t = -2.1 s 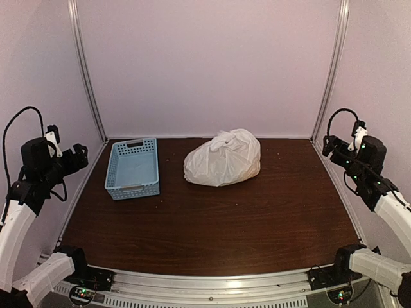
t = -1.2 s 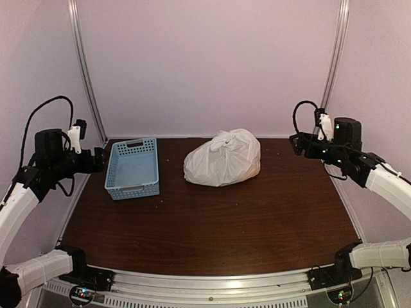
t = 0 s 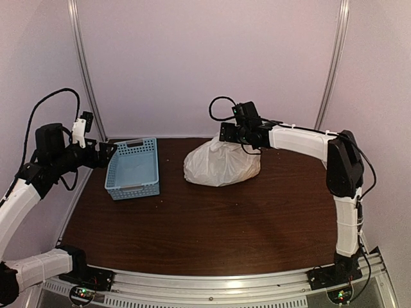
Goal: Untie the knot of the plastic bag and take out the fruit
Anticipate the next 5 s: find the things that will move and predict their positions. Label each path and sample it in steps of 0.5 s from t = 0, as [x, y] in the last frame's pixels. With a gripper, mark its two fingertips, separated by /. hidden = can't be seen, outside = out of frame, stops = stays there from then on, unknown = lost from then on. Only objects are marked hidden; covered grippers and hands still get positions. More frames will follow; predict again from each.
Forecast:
white plastic bag: [223, 160] [223, 161] [222, 163] [219, 164] [215, 168] [211, 188] [206, 213] [209, 221] stops
robot's left gripper: [97, 142]/[117, 147] [97, 142]/[117, 147] [96, 142]/[116, 146] [96, 142]/[116, 146] [97, 143]/[117, 148] [107, 145]/[124, 151] [149, 157]/[162, 168] [166, 166]/[179, 171] [166, 168]/[178, 175] [175, 188]/[191, 196] [194, 216]/[207, 222]
robot's right gripper: [222, 132]/[242, 135] [220, 135]/[239, 139] [221, 138]/[227, 139] [220, 138]/[220, 138] [219, 141]/[219, 141] [218, 159]/[218, 159] [213, 192]/[213, 192] [219, 207]/[219, 206] [219, 188]/[224, 182] [242, 193]/[252, 186] [240, 203]/[249, 199]

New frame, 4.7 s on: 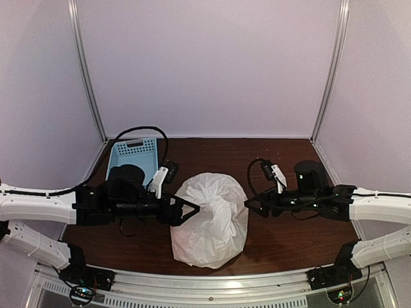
robot's left gripper: [183, 201]/[198, 208] [199, 216]/[212, 221] [209, 216]/[219, 220] [213, 216]/[220, 219] [216, 218]/[217, 218] [215, 217]/[215, 217] [203, 215]/[203, 215] [194, 217]/[194, 217] [191, 217]/[191, 217] [194, 219]/[194, 219] [194, 219]/[195, 219]
robot's right gripper: [244, 204]/[254, 199] [236, 206]/[245, 201] [234, 205]/[242, 201] [233, 208]/[239, 204] [232, 209]/[235, 207] [234, 206]/[234, 206] [239, 201]/[239, 201] [242, 199]/[242, 199] [240, 200]/[243, 199] [226, 190]/[239, 185] [226, 197]/[232, 195]

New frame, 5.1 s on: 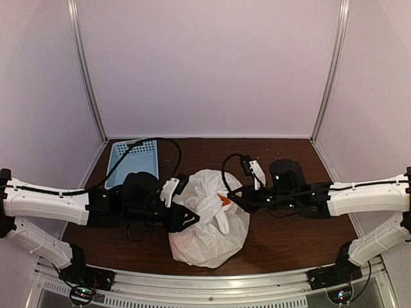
white plastic bag: [209, 219] [208, 219] [208, 219] [208, 219] [208, 219] [208, 218] [209, 214] [212, 207] [213, 208] [214, 206] [215, 199]
robot's left gripper: [192, 215]/[198, 218] [196, 180]/[212, 187] [208, 192]/[217, 197] [209, 197]/[214, 200] [211, 201]/[211, 201] [208, 200]/[208, 200] [205, 186]/[205, 186] [209, 171]/[209, 171] [207, 178]/[207, 178] [197, 178]/[197, 178] [192, 173]/[192, 173]
robot's right gripper: [228, 196]/[230, 195] [228, 195]/[228, 195] [228, 195]/[228, 195] [228, 195]/[228, 195] [228, 195]/[228, 195] [233, 189]/[233, 189] [242, 181]/[242, 181] [246, 168]/[246, 168] [250, 171]/[250, 171] [256, 174]/[256, 174] [256, 168]/[256, 168]

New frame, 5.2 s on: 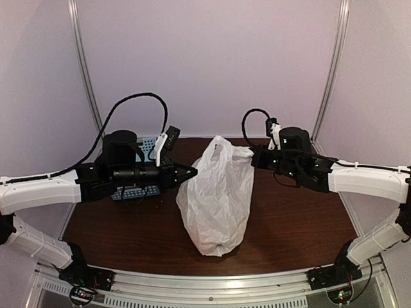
robot's left gripper: [196, 171]/[196, 171] [202, 175]/[202, 175] [202, 173]/[202, 173] [204, 176]/[204, 176] [206, 180]/[206, 180] [208, 181]/[208, 181] [209, 183]/[209, 183] [202, 174]/[210, 183] [207, 142]/[221, 153] [223, 144]/[241, 159] [228, 142]/[246, 160]
robot's right gripper: [250, 150]/[250, 150] [240, 147]/[240, 147] [251, 125]/[268, 127] [243, 134]/[255, 132] [214, 144]/[225, 143] [204, 160]/[216, 158] [201, 163]/[203, 163] [218, 150]/[218, 150] [240, 167]/[240, 167] [247, 176]/[247, 176] [247, 174]/[247, 174]

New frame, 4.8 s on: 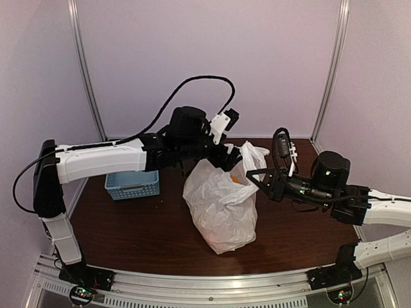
white plastic bag: [222, 195] [222, 195] [226, 182] [228, 158] [226, 168] [224, 174] [222, 175] [221, 177] [218, 183] [215, 190] [216, 191]
yellow bananas: hidden hidden hidden hidden hidden hidden hidden hidden [212, 185] [206, 191] [205, 191]
yellow-orange mango: [234, 180] hidden hidden hidden hidden hidden hidden hidden [205, 172] hidden [202, 178]
robot's left gripper: [226, 138]/[245, 155] [232, 149]/[235, 151] [201, 124]/[201, 124] [190, 127]/[190, 127] [189, 155]/[189, 155] [178, 143]/[192, 151] [184, 131]/[203, 141] [195, 129]/[207, 134] [186, 142]/[186, 142] [170, 164]/[170, 164] [163, 168]/[163, 168]
robot's right gripper: [247, 174]/[247, 174] [250, 172]/[250, 172] [265, 131]/[265, 131] [279, 121]/[279, 121] [274, 150]/[289, 153] [265, 122]/[278, 121] [229, 138]/[243, 137] [222, 146]/[236, 145] [227, 195]/[241, 192] [226, 205]/[244, 200] [197, 167]/[214, 155]

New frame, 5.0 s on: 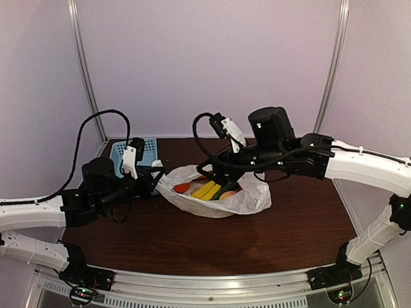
white plastic bag: [216, 191] [216, 191] [216, 190] [215, 178] [219, 188] [220, 189] [218, 193] [218, 198] [216, 200] [214, 200] [215, 204]
yellow bananas: [205, 191] [205, 192] [207, 191] [209, 197] [209, 201] [209, 201] [207, 201] [201, 201] [198, 201] [196, 203] [196, 207]
red-orange fruit: [182, 188] [182, 188] [181, 186] [185, 184] [189, 186] [189, 187] [189, 188] [188, 190] [189, 191] [189, 192] hidden
robot's left gripper: [163, 168]/[163, 168] [165, 170]/[165, 170] [164, 169]/[164, 169] [159, 164]/[159, 164] [165, 167]/[165, 167] [164, 170]/[164, 170] [163, 169]/[163, 169] [158, 184]/[158, 184] [156, 187]/[156, 187] stops
robot's right gripper: [198, 169]/[215, 157] [202, 178]/[216, 160] [210, 173]/[215, 166] [225, 129]/[225, 129] [231, 149]/[241, 142] [220, 118]/[242, 107] [200, 176]/[216, 168] [212, 233]/[232, 220] [201, 213]/[222, 203] [196, 195]/[213, 189] [208, 222]/[229, 212]

